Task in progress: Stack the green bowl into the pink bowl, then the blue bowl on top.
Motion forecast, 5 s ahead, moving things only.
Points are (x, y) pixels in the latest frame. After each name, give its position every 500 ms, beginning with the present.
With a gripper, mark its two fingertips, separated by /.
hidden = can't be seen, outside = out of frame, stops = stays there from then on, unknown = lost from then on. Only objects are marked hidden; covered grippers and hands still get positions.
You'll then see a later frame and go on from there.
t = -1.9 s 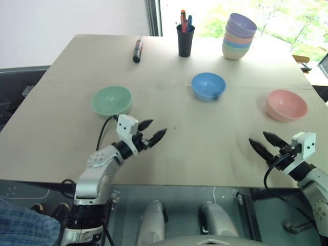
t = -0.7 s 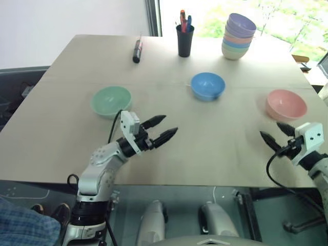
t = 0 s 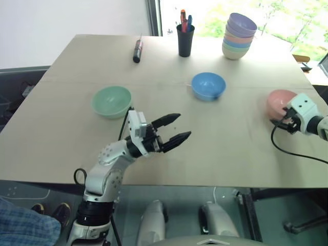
pink bowl: (286, 106) (264, 103) (242, 101) (210, 122) (203, 127) stops
green bowl: (112, 102) (112, 102) (112, 102) (112, 102) (112, 102) (112, 102) (112, 102) (112, 102) (111, 101) (104, 101) (143, 74)
left gripper: (181, 114)/(191, 132) (175, 115)/(186, 132) (169, 115)/(181, 132) (168, 113)/(180, 130) (167, 113)/(179, 129) (153, 92)/(167, 107) (135, 93)/(152, 102) (118, 98)/(136, 107) (111, 105)/(129, 115) (107, 105)/(124, 114) (145, 87)/(154, 94)
right gripper: (283, 108)/(270, 120) (261, 111)/(252, 120) (240, 113)/(233, 121) (213, 130)/(210, 139) (207, 123)/(207, 147) (214, 85)/(209, 117) (228, 85)/(221, 117) (236, 86)/(229, 117) (239, 86)/(231, 116) stops

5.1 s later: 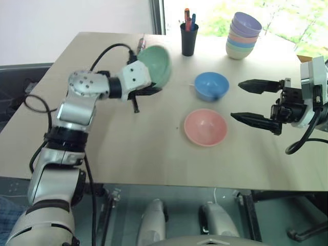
green bowl: (153, 67) (213, 105) (209, 129) (202, 127) stops
blue bowl: (208, 86) (208, 86) (208, 86) (208, 86) (208, 86) (211, 85) (214, 84) (218, 82) (210, 77) (201, 124) (204, 124)
left gripper: (155, 83)/(162, 89) (201, 125)/(200, 130) (207, 138)/(197, 147) (203, 91)/(199, 120) (153, 76)/(163, 94) (137, 74)/(150, 91) (128, 75)/(143, 91) (123, 76)/(139, 93) (136, 74)/(150, 92) (153, 81)/(160, 102) (154, 98)/(162, 117)
right gripper: (238, 85)/(230, 114) (237, 84)/(229, 114) (239, 85)/(230, 114) (241, 88)/(232, 114) (235, 79)/(227, 105) (226, 84)/(221, 103) (222, 89)/(218, 100) (220, 92)/(216, 98) (223, 91)/(221, 98) (217, 127)/(229, 144) (246, 112)/(244, 135)

